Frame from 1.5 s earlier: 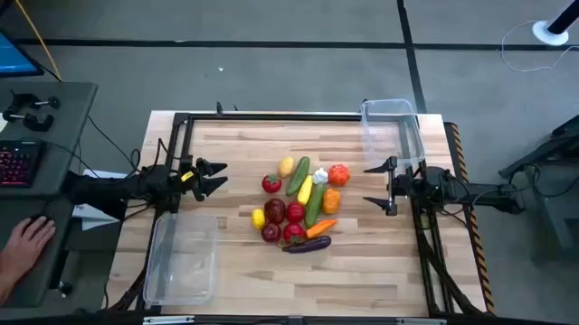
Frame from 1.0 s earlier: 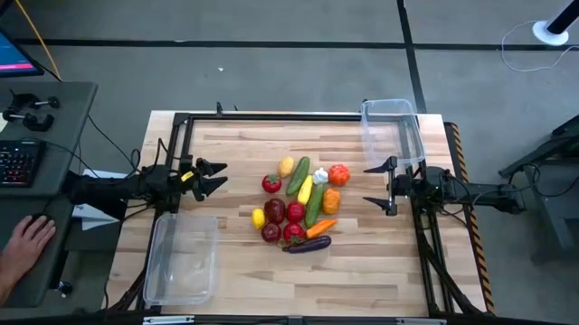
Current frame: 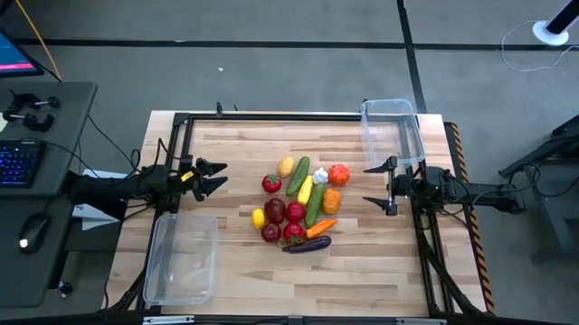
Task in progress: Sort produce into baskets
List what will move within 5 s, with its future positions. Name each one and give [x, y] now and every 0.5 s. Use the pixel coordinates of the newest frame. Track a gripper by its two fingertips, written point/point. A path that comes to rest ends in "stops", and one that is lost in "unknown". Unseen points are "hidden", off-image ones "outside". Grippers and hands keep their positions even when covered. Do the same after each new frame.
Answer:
robot's right gripper: [362, 197]/[363, 173] [362, 197]/[363, 173] [362, 197]/[363, 173] [362, 197]/[363, 173] [362, 197]/[363, 173] [377, 183]/[372, 163] [374, 153]/[373, 135] [326, 169]/[338, 150] [325, 175]/[342, 164] [337, 178]/[346, 160] [337, 184]/[342, 166]

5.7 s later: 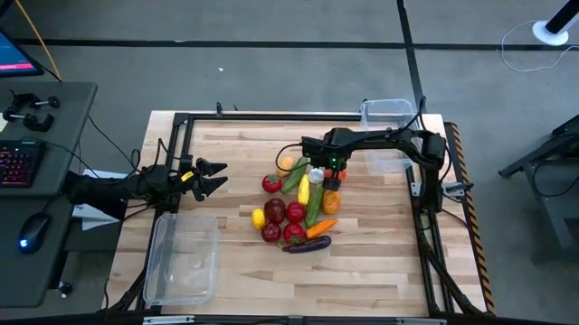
red-orange pumpkin: [336, 172] [336, 171] [350, 145] [363, 126] [371, 136] [379, 146] [384, 152] stops
robot's right gripper: [333, 183]/[338, 165] [336, 178]/[340, 164] [322, 153]/[327, 139] [376, 133]/[390, 123] [391, 137]/[410, 130] [388, 140]/[409, 130] [370, 130]/[391, 127] [342, 182]/[362, 186] [323, 201]/[344, 206] [325, 199]/[346, 202] [329, 200]/[351, 201]

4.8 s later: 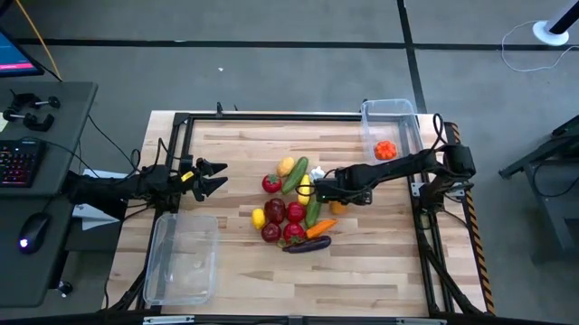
orange bell pepper: [337, 202] [340, 203] [346, 204] hidden hidden hidden hidden [401, 141] hidden [381, 132] [381, 132]
robot's right gripper: [328, 198]/[350, 200] [332, 199]/[354, 200] [336, 202]/[357, 203] [327, 189]/[339, 186] [383, 138]/[401, 138] [385, 134]/[403, 134] [392, 127]/[411, 124] [378, 125]/[400, 125] [327, 166]/[346, 165] [313, 200]/[332, 198] [311, 198]/[330, 198]

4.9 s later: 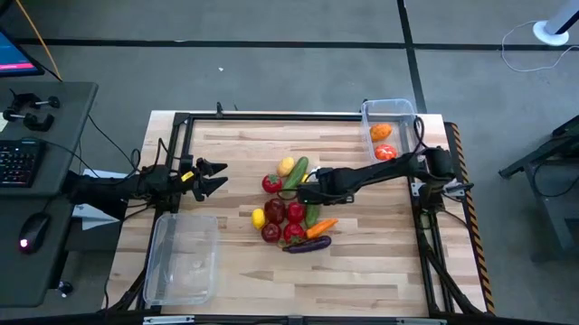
long green cucumber: [314, 205] [314, 205] [318, 208] [333, 202] [370, 155] [395, 135] [387, 136] [386, 144] stops
orange carrot: [320, 227] [320, 228] [323, 231] [333, 241] [337, 246] stops
robot's right gripper: [311, 198]/[330, 198] [311, 198]/[330, 197] [308, 204]/[327, 203] [325, 202]/[331, 201] [361, 137]/[367, 137] [398, 114]/[408, 114] [381, 113]/[401, 111] [319, 164]/[331, 156] [301, 196]/[317, 193] [299, 196]/[315, 195] [305, 199]/[310, 197]

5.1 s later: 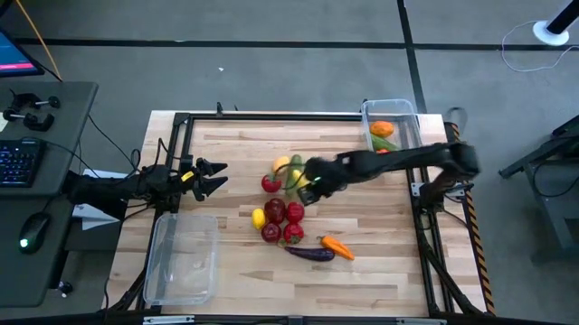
yellow corn cob: [303, 181] hidden [389, 144] [388, 144] [387, 143] [386, 143] [385, 143] [385, 143] [385, 143] [385, 143] hidden
curved green cucumber: [294, 175] [295, 175] [294, 175] [294, 175] [294, 175] [294, 175] [294, 175] [294, 175] [295, 175] [300, 175] [308, 157]
white garlic bulb: hidden [318, 174] [318, 174] [318, 174] [318, 174] [318, 174] [318, 174] hidden hidden hidden [326, 164]
robot's right gripper: [307, 196]/[312, 193] [385, 140]/[394, 140] [388, 131]/[404, 127] [335, 145]/[349, 139] [317, 174]/[332, 169] [314, 174]/[328, 169] [290, 175]/[303, 172] [290, 176]/[304, 177] [288, 174]/[302, 177] [294, 175]/[308, 176] [299, 167]/[305, 166]

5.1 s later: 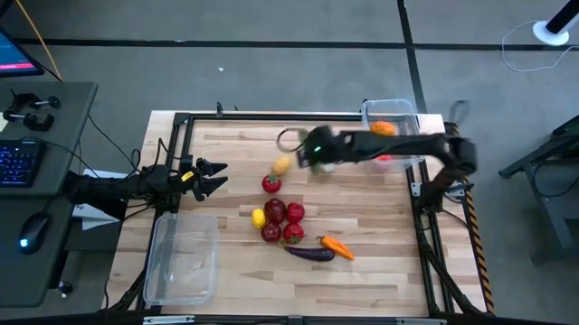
curved green cucumber: [309, 151] [396, 125] [387, 139] [378, 141] [375, 142] [375, 142] [375, 142] hidden hidden [375, 142] [375, 142]
orange carrot: [337, 246] [337, 246] [337, 246] [337, 246] [337, 246] [337, 246] [336, 244] [353, 192] [378, 125] [383, 120] [383, 118]
robot's right gripper: [307, 154]/[313, 153] [392, 126]/[400, 126] [385, 132]/[403, 133] [337, 144]/[347, 139] [353, 248]/[356, 228] [347, 262]/[348, 241] [343, 256]/[344, 240] [350, 194]/[351, 191] [386, 135]/[387, 135] [389, 137]/[389, 137] [383, 135]/[388, 135]

